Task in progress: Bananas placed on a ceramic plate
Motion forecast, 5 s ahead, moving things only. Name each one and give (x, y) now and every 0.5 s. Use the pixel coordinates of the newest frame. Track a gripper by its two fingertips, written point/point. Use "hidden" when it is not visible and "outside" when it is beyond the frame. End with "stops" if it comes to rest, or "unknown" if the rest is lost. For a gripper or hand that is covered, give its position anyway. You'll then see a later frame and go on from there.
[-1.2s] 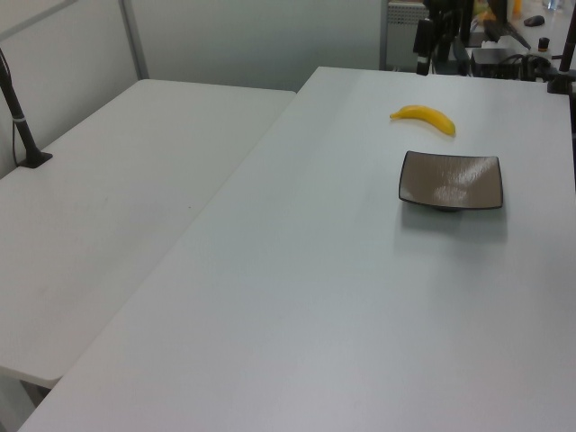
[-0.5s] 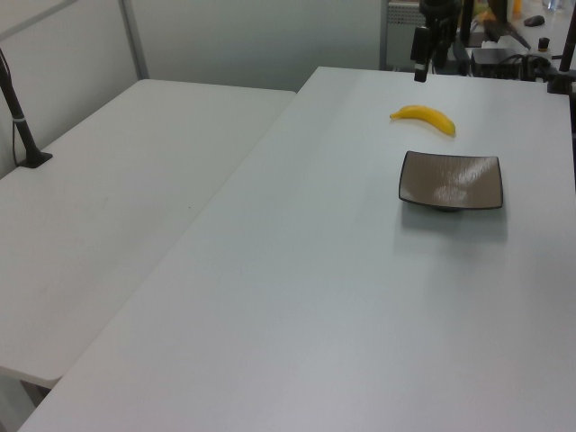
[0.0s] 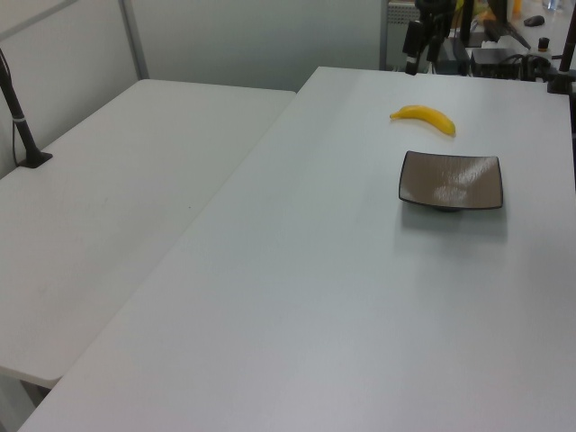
yellow banana: (426, 116) (426, 116) (426, 116) (426, 116) (426, 116) (426, 116) (425, 116) (423, 117) (422, 115) (421, 101) (421, 77)
gripper: (431, 61)/(411, 73) (424, 50)/(401, 60) (427, 61)/(406, 71) (434, 80)/(413, 93) (445, 95)/(424, 109) (440, 106)/(419, 119) (441, 114)/(421, 128) (434, 119)/(425, 125) (433, 119)/(425, 124) (432, 103)/(424, 108) (427, 79)/(420, 85)

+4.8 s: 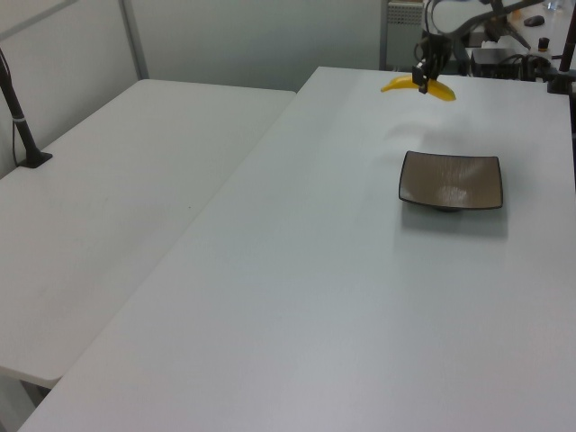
yellow banana: (420, 85) (423, 61) (428, 60) (438, 82) (445, 119) (446, 150) (448, 166) (452, 169) (451, 171) (450, 176) (450, 178)
gripper: (430, 87)/(423, 93) (429, 64)/(423, 69) (431, 61)/(428, 68) (436, 84)/(437, 91) (443, 121)/(444, 127) (445, 152)/(447, 159) (446, 166)/(447, 174) (450, 168)/(451, 176) (447, 154)/(450, 172) (436, 115)/(429, 131) (442, 65)/(432, 79)

